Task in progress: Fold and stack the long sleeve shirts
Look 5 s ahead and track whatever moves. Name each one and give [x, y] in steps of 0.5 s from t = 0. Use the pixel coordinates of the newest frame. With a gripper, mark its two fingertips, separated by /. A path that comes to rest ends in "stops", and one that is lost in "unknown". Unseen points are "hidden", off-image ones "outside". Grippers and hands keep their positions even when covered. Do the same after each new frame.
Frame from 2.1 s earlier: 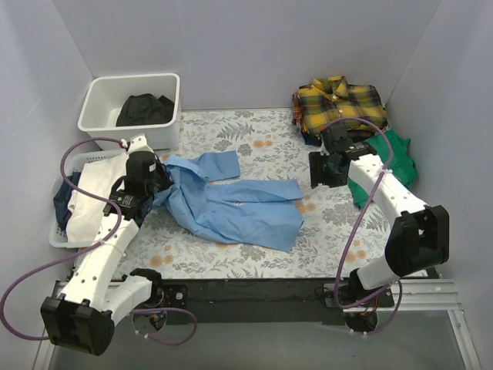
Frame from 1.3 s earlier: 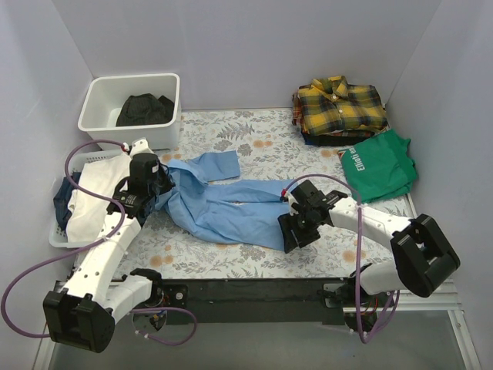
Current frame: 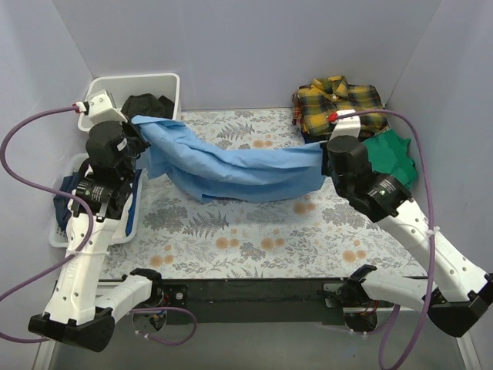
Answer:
light blue long sleeve shirt: [230, 166] [240, 135] [247, 124] [252, 129] [257, 76] [254, 87] [253, 123] [252, 161] [251, 181] [252, 173] [252, 173]
robot's left gripper: [134, 126]/[137, 125] [92, 88]/[95, 86] [47, 63]/[51, 62] [159, 44]/[162, 43] [127, 7]/[130, 7] [127, 14]/[130, 13] [21, 24]/[26, 23] [105, 9]/[109, 9] [177, 123]/[180, 122] [153, 125]/[179, 115] [167, 175]/[188, 166]
robot's right gripper: [330, 152]/[330, 152] [385, 97]/[385, 97] [435, 57]/[435, 57] [363, 59]/[363, 59] [398, 35]/[398, 35] [398, 45]/[398, 45] [459, 28]/[459, 28] [419, 20]/[419, 20] [354, 126]/[354, 126] [341, 110]/[361, 114] [328, 183]/[346, 188]

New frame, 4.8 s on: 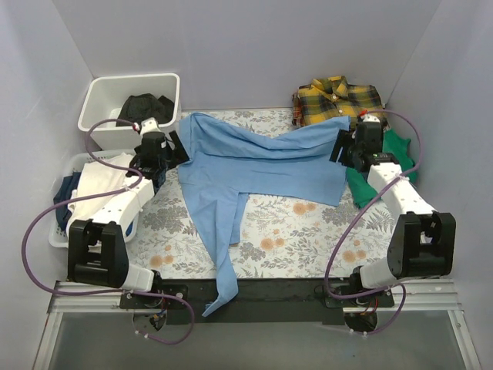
light blue long sleeve shirt: [252, 173] [252, 173] [252, 173] [252, 173] [243, 169] [240, 143] [250, 178] [253, 185] [250, 182] stops
robot's left gripper: [161, 161]/[183, 152] [174, 182]/[192, 173] [178, 178]/[191, 172] [184, 176]/[185, 176] [176, 147]/[178, 147] [149, 95]/[151, 94] [158, 186]/[160, 185] [160, 204]/[161, 203] [163, 175]/[165, 173] [171, 161]/[174, 159] [168, 163]/[178, 157]
robot's right gripper: [333, 155]/[352, 160] [325, 189]/[343, 195] [327, 193]/[345, 198] [334, 199]/[334, 199] [343, 169]/[343, 169] [369, 101]/[369, 101] [352, 184]/[352, 184] [350, 211]/[350, 211] [349, 188]/[349, 188] [331, 158]/[345, 162] [250, 192]/[263, 185]

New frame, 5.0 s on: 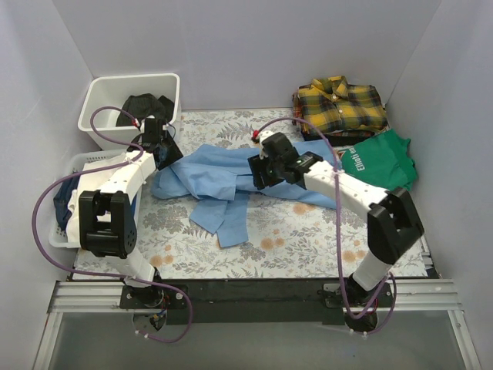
robot's left gripper: [168, 163]/[178, 157] [166, 164]/[177, 157] [165, 164]/[176, 158] [168, 165]/[171, 163] [163, 166]/[172, 160] [164, 175]/[175, 168] [163, 182]/[178, 172] [159, 195]/[176, 184] [159, 205]/[177, 194] [162, 198]/[175, 190] [166, 195]/[169, 193]
robot's right gripper: [255, 183]/[269, 177] [219, 216]/[229, 206] [215, 218]/[221, 211] [217, 210]/[217, 210] [233, 183]/[233, 183] [261, 137]/[261, 137] [288, 115]/[289, 115] [294, 152]/[318, 150] [313, 189]/[336, 193] [323, 200]/[345, 206] [329, 210]/[333, 211]

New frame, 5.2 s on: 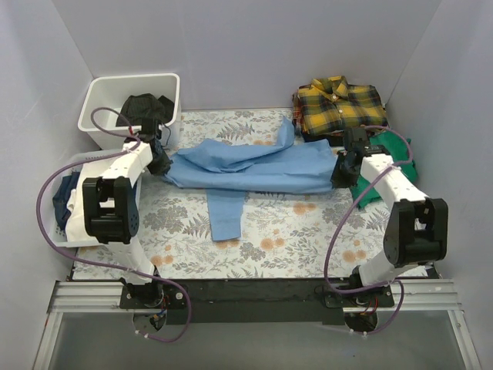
light blue long sleeve shirt: [253, 171] [249, 140] [249, 117] [254, 111] [271, 71] [269, 94] [243, 173] [243, 181] [243, 185] stops
robot's left gripper: [163, 174]/[164, 174] [137, 98]/[139, 97] [100, 59]/[103, 58] [145, 48]/[147, 46] outside [145, 109]/[146, 108] [157, 190]/[160, 188] [153, 212]/[164, 193] [151, 183]/[163, 168] [168, 217]/[181, 205] [162, 218]/[171, 208]
robot's right gripper: [335, 187]/[335, 187] [365, 112]/[365, 112] [406, 86]/[406, 86] [373, 76]/[373, 76] [412, 12]/[412, 12] [363, 124]/[363, 124] [340, 196]/[340, 196] [339, 216]/[347, 221] [347, 193]/[355, 197] [323, 222]/[329, 225] [337, 228]/[340, 230]

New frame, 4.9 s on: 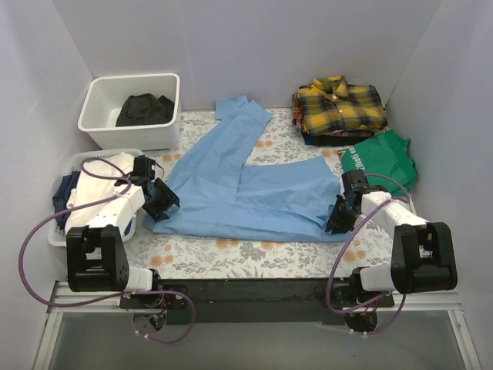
light blue long sleeve shirt: [243, 187] [243, 187] [244, 189] [247, 169] stops
robot's left gripper: [167, 217]/[177, 206] [158, 196]/[170, 185] [170, 198]/[182, 192] [173, 179]/[185, 174] [173, 181]/[188, 174] [176, 171]/[191, 163] [179, 187]/[188, 182] [182, 182]/[184, 182] [180, 174]/[182, 173] [181, 181]/[182, 181] [181, 184]/[182, 183]
robot's right gripper: [328, 230]/[332, 232] [343, 182]/[347, 184] [313, 190]/[321, 192] [315, 169]/[322, 171] [320, 158]/[327, 159] [323, 152]/[332, 154] [326, 161]/[335, 162] [333, 173]/[342, 174] [334, 175]/[345, 177] [324, 181]/[335, 183] [330, 183]/[336, 184]

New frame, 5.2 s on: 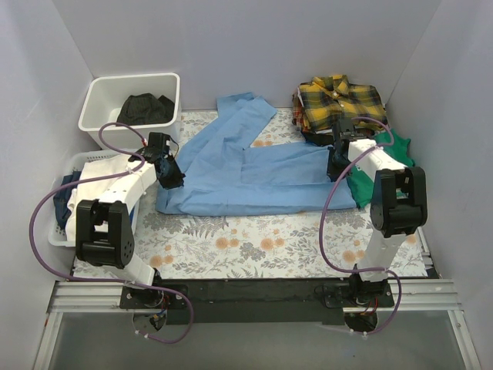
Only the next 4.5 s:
light blue long sleeve shirt: [249, 169] [250, 169] [251, 177] [250, 182] stops
robot's left gripper: [181, 185]/[182, 184] [177, 182]/[178, 181] [175, 218]/[177, 216] [174, 228]/[177, 226] [175, 229]/[177, 227] [175, 228]/[177, 227] [169, 220]/[171, 219] [165, 219]/[169, 216] [161, 216]/[177, 206] [170, 218]/[185, 207]
robot's right gripper: [334, 180]/[334, 180] [341, 168]/[341, 168] [347, 192]/[347, 192] [335, 195]/[353, 200] [336, 214]/[350, 218] [340, 231]/[340, 231] [344, 222]/[344, 222] [342, 211]/[349, 214] [339, 197]/[352, 201] [319, 211]/[329, 214]

